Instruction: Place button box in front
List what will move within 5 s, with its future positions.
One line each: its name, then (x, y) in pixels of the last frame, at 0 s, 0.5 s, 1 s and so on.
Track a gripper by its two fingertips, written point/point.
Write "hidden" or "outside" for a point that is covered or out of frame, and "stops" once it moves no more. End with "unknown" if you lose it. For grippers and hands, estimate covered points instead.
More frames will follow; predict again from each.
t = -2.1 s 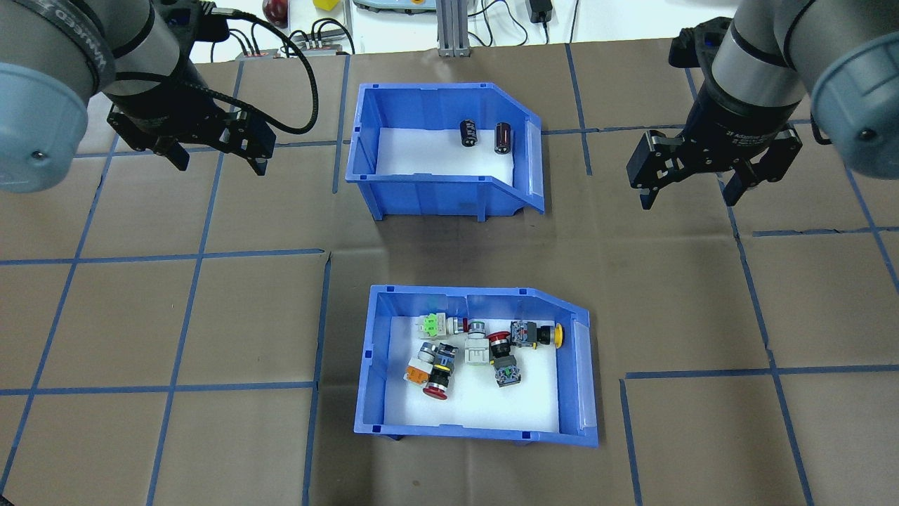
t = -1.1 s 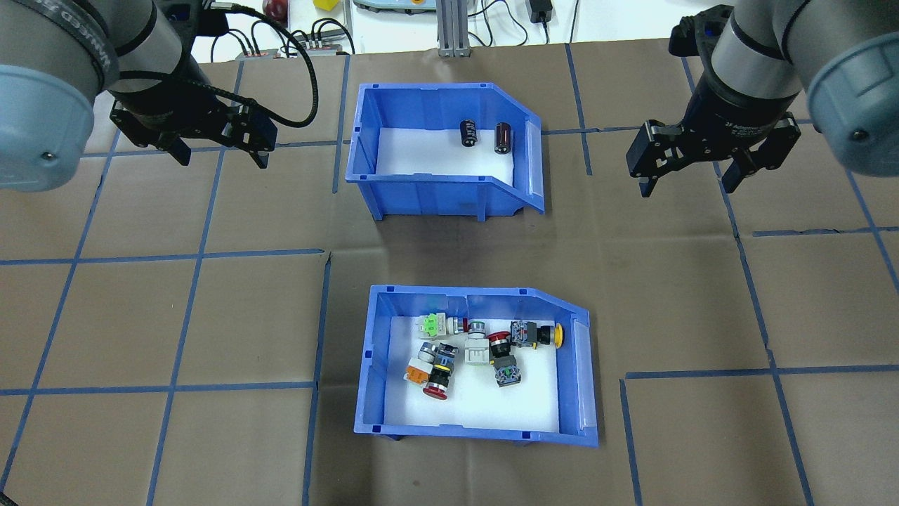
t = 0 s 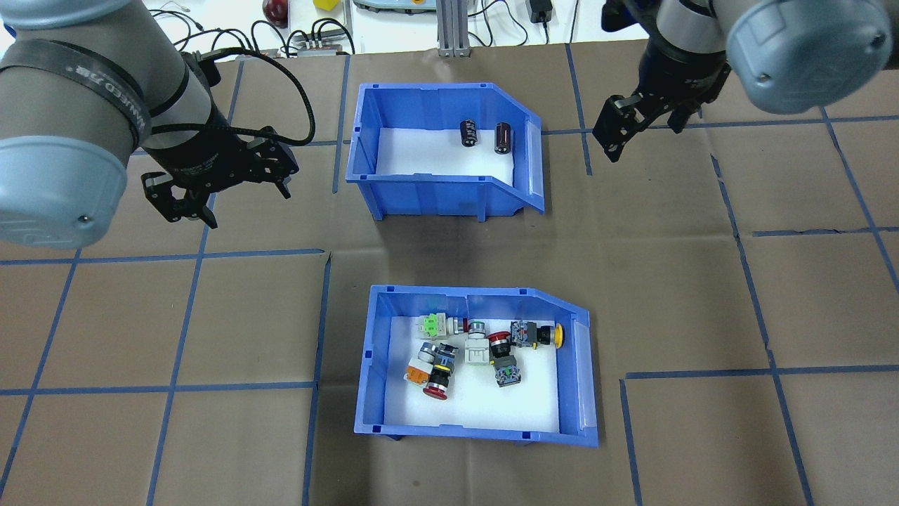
blue bin with push buttons: (476, 364) (476, 364) (476, 364) (476, 364) (476, 364) (476, 364) (476, 364) (476, 364) (476, 364) (475, 363) (455, 319)
blue bin with black capacitors: (445, 150) (445, 150) (445, 150) (445, 150) (445, 150) (445, 150) (442, 139) (488, 119) (576, 114) (662, 135) (684, 159)
robot's left gripper: (217, 220)/(284, 194) (260, 272)/(310, 222) (343, 332)/(368, 266) (387, 392)/(391, 320) (437, 441)/(430, 369) (442, 463)/(435, 392) (442, 478)/(437, 407) (445, 474)/(441, 409) (446, 454)/(445, 436) (443, 441)/(443, 441) (424, 393)/(424, 393)
robot's right gripper: (611, 155)/(671, 129) (531, 156)/(565, 113) (485, 173)/(499, 124) (436, 187)/(444, 138) (424, 202)/(430, 158) (426, 193)/(427, 186) (420, 171)/(421, 167) (456, 145)/(456, 141) (556, 126)/(556, 122) (658, 156)/(657, 152) (682, 196)/(681, 192)

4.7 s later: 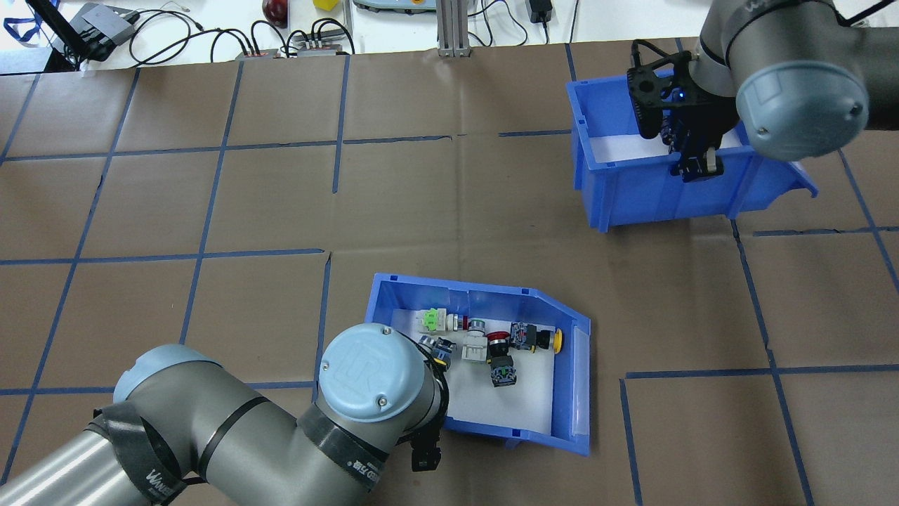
blue bin with push buttons: (475, 363) (444, 296) (424, 229) (442, 167) (464, 141) (478, 140) (481, 138) (484, 147) stops
blue bin with black capacitors: (685, 148) (684, 164) (683, 171) (683, 171) (689, 169) (698, 166) (708, 166) (714, 176) (723, 196) (715, 236) (682, 270)
robot's left gripper: (435, 427)/(435, 427) (414, 370)/(414, 370) (390, 291)/(390, 291) (417, 214)/(417, 214) (448, 178)/(448, 178) (456, 185)/(456, 185) (459, 183)/(458, 183) (467, 196)/(463, 175) (467, 210)/(458, 164) (431, 224)/(439, 174) (363, 176)/(410, 137)
robot's right gripper: (675, 172)/(674, 168) (681, 203)/(680, 199) (680, 209)/(679, 204) (680, 208)/(679, 204) (682, 206)/(681, 202) (697, 201)/(697, 197) (709, 201)/(708, 196) (715, 209)/(714, 204) (729, 235)/(728, 230) (727, 285)/(726, 279) (692, 320)/(691, 315)

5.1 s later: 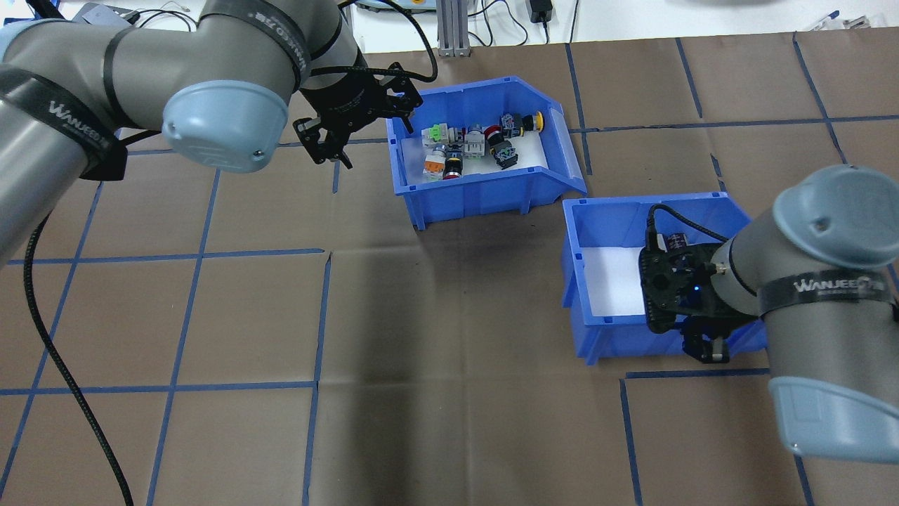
blue bin with black capacitors: (673, 275) (597, 298) (547, 319) (524, 338) (517, 346) stops
robot's left gripper: (352, 164)/(407, 132) (286, 154)/(354, 146) (244, 171)/(313, 167) (220, 197)/(291, 195) (222, 219)/(293, 218) (231, 218)/(302, 214) (219, 217)/(291, 215) (218, 218)/(290, 216) (218, 220)/(290, 219) (220, 215)/(290, 219) (221, 210)/(289, 219)
robot's right gripper: (678, 327)/(677, 321) (598, 357)/(597, 350) (536, 380)/(536, 372) (510, 403)/(509, 389) (501, 431)/(499, 362) (517, 413)/(517, 339) (579, 348)/(592, 274) (629, 263)/(672, 206) (631, 201)/(704, 175) (660, 180)/(745, 180) (660, 184)/(745, 186)

